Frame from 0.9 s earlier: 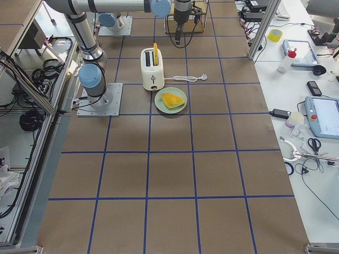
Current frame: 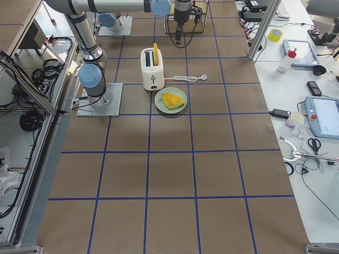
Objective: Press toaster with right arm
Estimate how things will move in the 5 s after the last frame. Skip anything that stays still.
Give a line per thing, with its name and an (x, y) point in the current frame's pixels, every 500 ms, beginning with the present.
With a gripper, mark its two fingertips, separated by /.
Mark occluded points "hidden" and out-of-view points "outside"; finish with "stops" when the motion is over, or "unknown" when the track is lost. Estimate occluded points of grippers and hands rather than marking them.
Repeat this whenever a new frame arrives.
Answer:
robot gripper: (177, 44)/(178, 44) (177, 43)/(178, 43) (177, 44)/(178, 44) (178, 49)/(179, 49) (178, 56)/(180, 56) (176, 68)/(177, 69) (170, 74)/(171, 74) (163, 78)/(164, 78) (156, 82)/(158, 82) (154, 80)/(155, 80) (153, 79)/(154, 79)

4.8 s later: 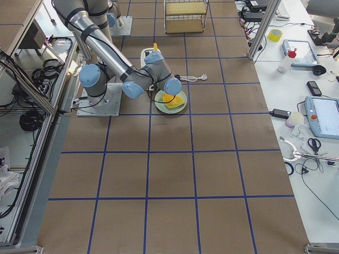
robot gripper: (153, 78)/(154, 78) (153, 80)/(154, 80) (153, 81)/(154, 81) (152, 82)/(154, 82) (152, 84)/(153, 84) (152, 81)/(153, 81) (155, 83)/(156, 83) (159, 89)/(161, 89) (164, 91)/(166, 92) (170, 75)/(171, 76) (176, 59)/(177, 59)

